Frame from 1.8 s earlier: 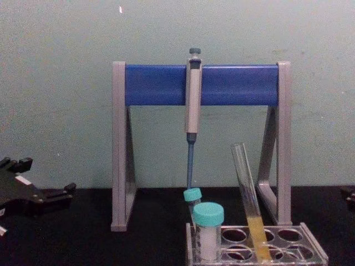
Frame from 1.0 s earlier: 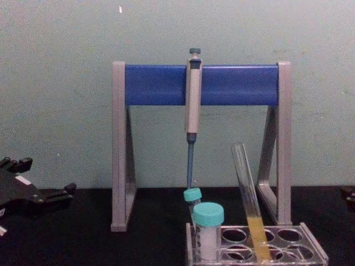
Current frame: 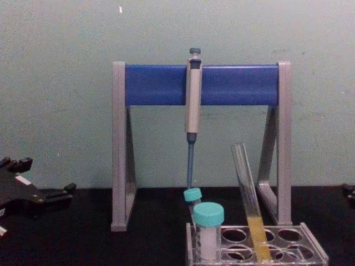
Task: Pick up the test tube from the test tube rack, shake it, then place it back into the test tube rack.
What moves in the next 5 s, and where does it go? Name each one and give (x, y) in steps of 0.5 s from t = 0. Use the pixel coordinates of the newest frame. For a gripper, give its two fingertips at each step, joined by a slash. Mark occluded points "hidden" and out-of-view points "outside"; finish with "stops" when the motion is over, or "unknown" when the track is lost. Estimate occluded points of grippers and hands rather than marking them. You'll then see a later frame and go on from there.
robot's right gripper: (345, 188)/outside (328, 160)/outside (279, 147)/(313, 125) (242, 166)/(272, 143) (228, 184)/(256, 161) (227, 194)/(255, 171) (227, 192)/(255, 170) (227, 192)/(255, 170) (231, 187)/(249, 173) (239, 183)/(245, 177) (239, 183)/(246, 177)

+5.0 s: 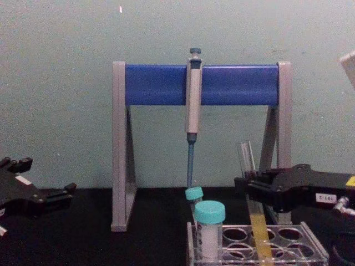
glass test tube with yellow liquid: (256, 205) (257, 193) (279, 155) (301, 117) (288, 118) (294, 126) (327, 127) (298, 115) (278, 116) (312, 122) (304, 122)
robot's right gripper: (239, 183)/(246, 177) (241, 167)/(247, 162) (263, 106)/(270, 102) (290, 92)/(299, 88) (282, 94)/(291, 90) (271, 95)/(279, 92) (311, 102)/(319, 97) (289, 89)/(298, 85) (267, 85)/(274, 83) (304, 100)/(310, 96) (295, 93)/(303, 89)

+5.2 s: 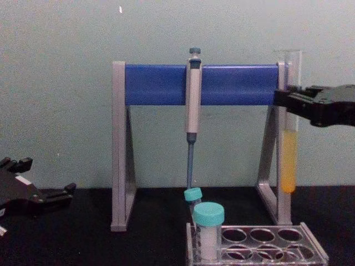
glass test tube with yellow liquid: (291, 121) (276, 123) (316, 130) (305, 125) (274, 121) (277, 130) (272, 143) (267, 157) (265, 164) (263, 171) (260, 180)
robot's right gripper: (279, 95)/(287, 91) (263, 92)/(269, 89) (300, 100)/(307, 96) (295, 98)/(303, 94) (259, 91)/(266, 88) (263, 100)/(270, 97) (259, 111)/(265, 108) (254, 128)/(261, 124) (252, 136)/(258, 132) (250, 144)/(256, 139) (247, 152)/(254, 147)

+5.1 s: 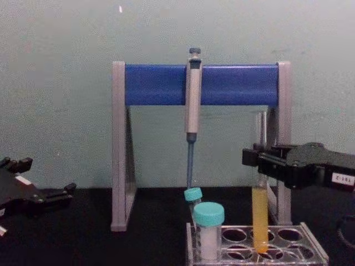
glass test tube with yellow liquid: (260, 182) (257, 190) (257, 195) (257, 200) (256, 202) (256, 204) stops
robot's right gripper: (246, 154)/(253, 149) (243, 162)/(250, 157) (243, 168)/(249, 163) (243, 174)/(249, 169) (242, 179)/(248, 174) (241, 182)/(247, 177) (241, 183)/(247, 178) (241, 182)/(248, 177) (235, 186)/(250, 173) (230, 191)/(256, 170) (230, 191)/(256, 170)

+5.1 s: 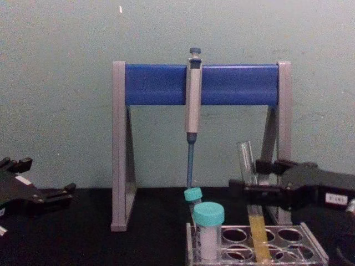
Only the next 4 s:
robot's right gripper: (231, 188)/(257, 167) (269, 111)/(306, 93) (305, 162)/(346, 147) (308, 191)/(347, 177) stops

